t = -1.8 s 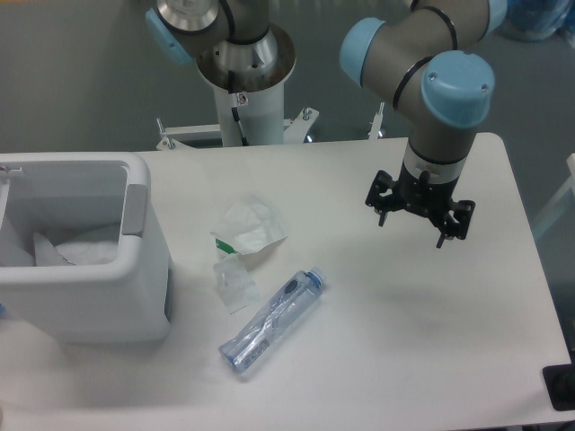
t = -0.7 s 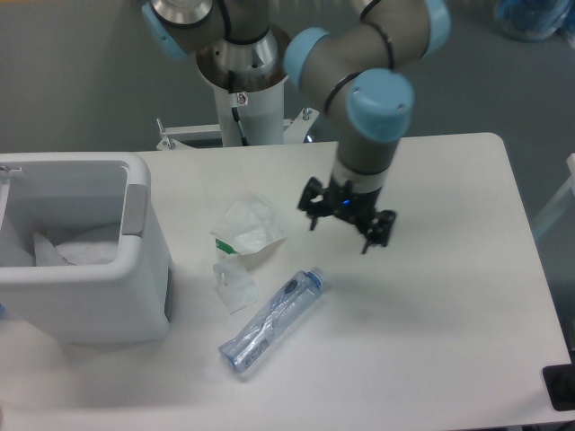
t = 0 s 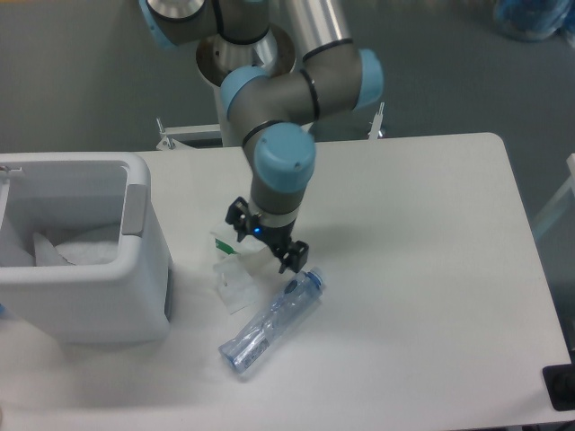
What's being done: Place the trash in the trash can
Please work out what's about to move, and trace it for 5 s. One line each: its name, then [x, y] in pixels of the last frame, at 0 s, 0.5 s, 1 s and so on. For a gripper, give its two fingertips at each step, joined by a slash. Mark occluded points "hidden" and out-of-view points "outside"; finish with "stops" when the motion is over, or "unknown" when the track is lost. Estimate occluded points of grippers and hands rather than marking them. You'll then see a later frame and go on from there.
white plastic wrapper: [245, 249] [245, 249] [247, 252] [249, 264] [234, 282] [183, 278] [114, 258] [45, 237] [49, 242] [64, 250] [72, 254]
gripper: [280, 269]/[241, 240] [257, 279]/[223, 248] [234, 267]/[231, 264] [235, 268]/[235, 268] [222, 267]/[222, 267] [210, 252]/[210, 252] [144, 213]/[144, 213] [35, 199]/[35, 199] [46, 217]/[12, 183] [96, 222]/[38, 168] [217, 264]/[155, 220]

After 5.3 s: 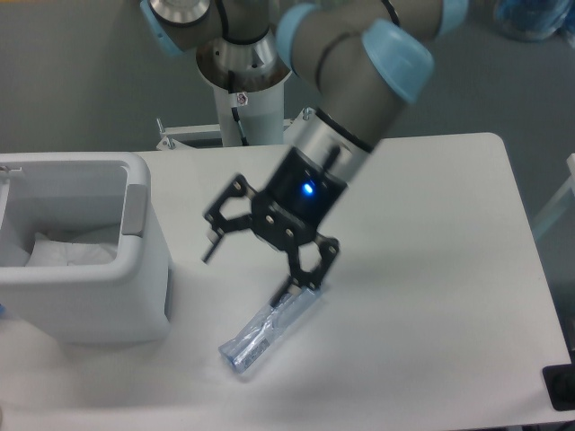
clear plastic bottle: [272, 321] [272, 321] [272, 321] [272, 321] [272, 321] [272, 321] [272, 321] [272, 321] [264, 319] [258, 324] [231, 326]
gripper: [272, 300]/[211, 260] [320, 344]/[259, 315] [317, 377]/[259, 352] [287, 374]/[236, 349] [276, 369]/[229, 344] [276, 365]/[232, 339] [270, 361]/[228, 336] [268, 360]/[231, 338] [258, 358]/[235, 344] [254, 364]/[229, 350] [238, 358]/[206, 340]

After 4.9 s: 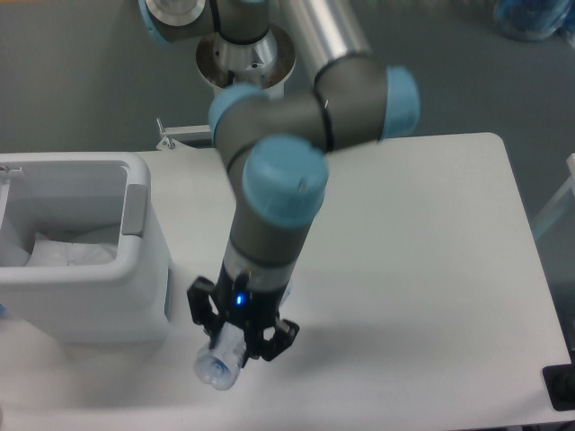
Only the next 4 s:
clear plastic bottle: [243, 330] [190, 312] [121, 271] [70, 241] [41, 223] [38, 238] [68, 244] [94, 249] [94, 249]
gripper: [247, 363]/[216, 346] [197, 340]/[161, 318] [143, 313]/[102, 286] [37, 250]/outside outside [20, 259]/outside [49, 266]/outside [237, 287]/[164, 248] [389, 278]/[322, 253]

